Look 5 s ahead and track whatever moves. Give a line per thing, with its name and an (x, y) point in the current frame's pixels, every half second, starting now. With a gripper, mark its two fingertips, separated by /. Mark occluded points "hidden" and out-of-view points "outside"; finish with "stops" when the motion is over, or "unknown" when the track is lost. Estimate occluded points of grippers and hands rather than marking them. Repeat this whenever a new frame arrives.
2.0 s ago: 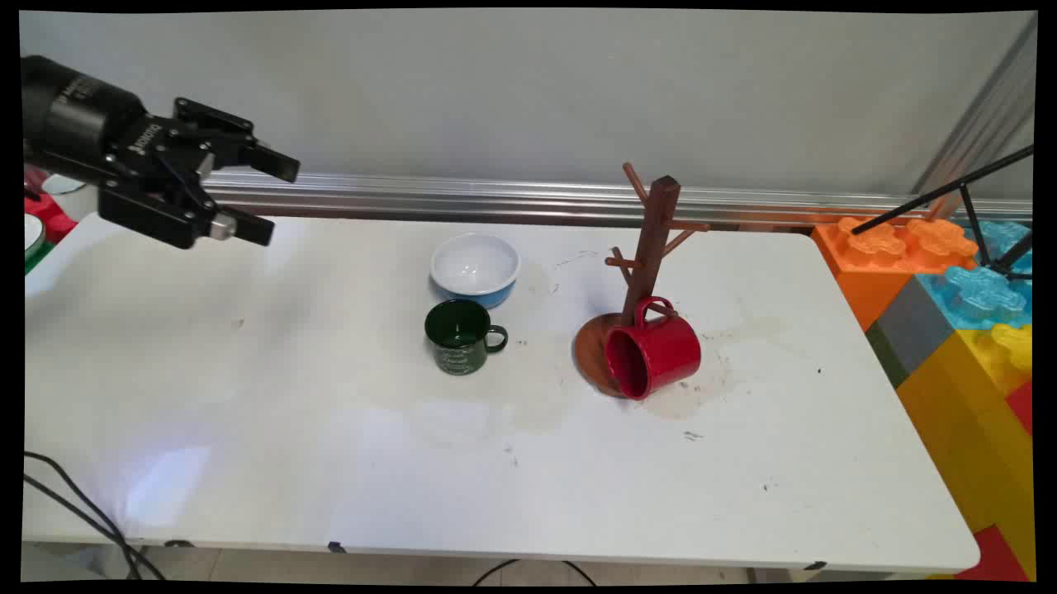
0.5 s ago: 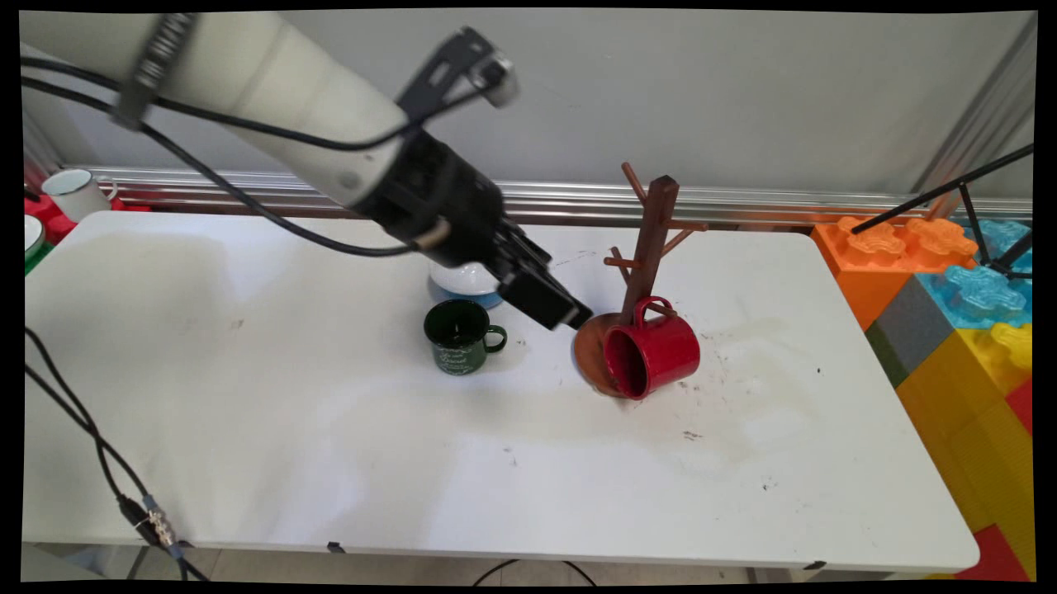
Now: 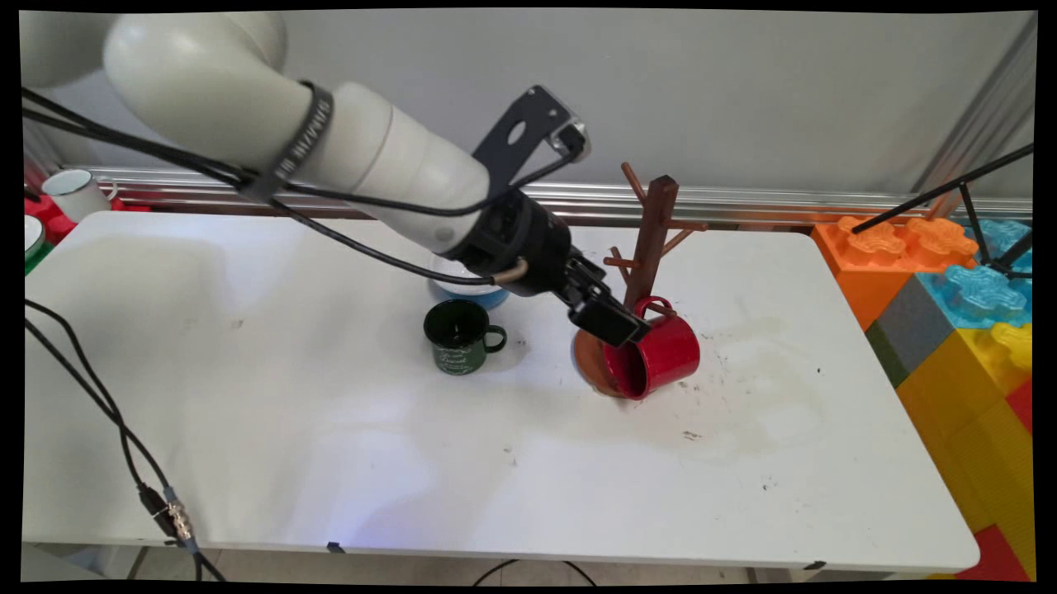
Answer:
black robot gripper: (642, 332)/(603, 276) (661, 332)/(619, 277) (667, 337)/(625, 282) (654, 357)/(612, 302) (640, 377)/(597, 324) (641, 392)/(599, 341) (654, 399)/(610, 350) (670, 398)/(623, 350) (687, 398)/(637, 350) (693, 390)/(652, 355) (686, 380)/(663, 363)

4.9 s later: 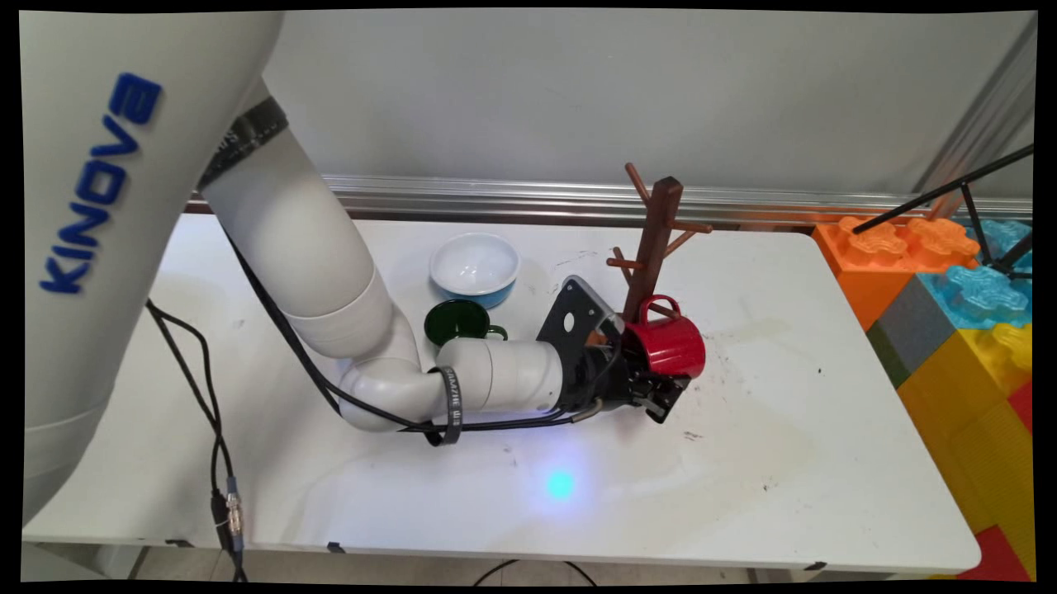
red mug: (662, 346) (670, 348) (686, 353) (691, 359) (675, 367) (658, 374) (644, 379) (617, 375) (572, 364) (513, 357) (446, 363)
black robot gripper: (685, 380)/(662, 363) (693, 381)/(670, 365) (710, 388)/(686, 370) (715, 396)/(691, 377) (697, 404)/(674, 386) (678, 413)/(657, 394) (662, 419)/(643, 399) (633, 417)/(614, 397) (583, 410)/(567, 389) (515, 406)/(503, 384) (432, 412)/(429, 389)

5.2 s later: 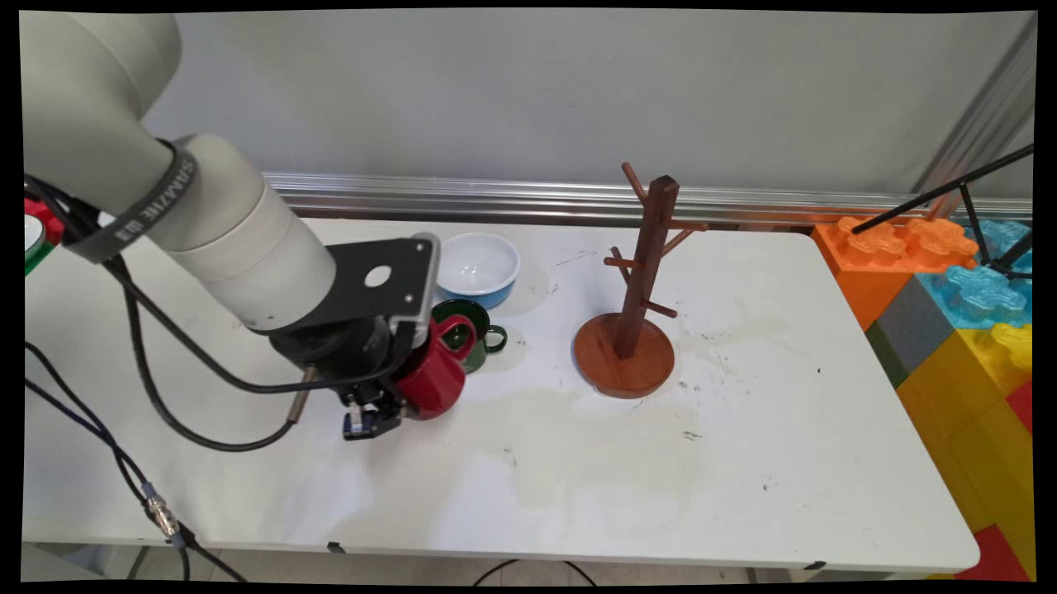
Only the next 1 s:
red mug: (423, 368) (413, 386) (430, 402)
black robot gripper: (401, 416)/(403, 393) (391, 428)/(394, 408) (406, 441)/(408, 421)

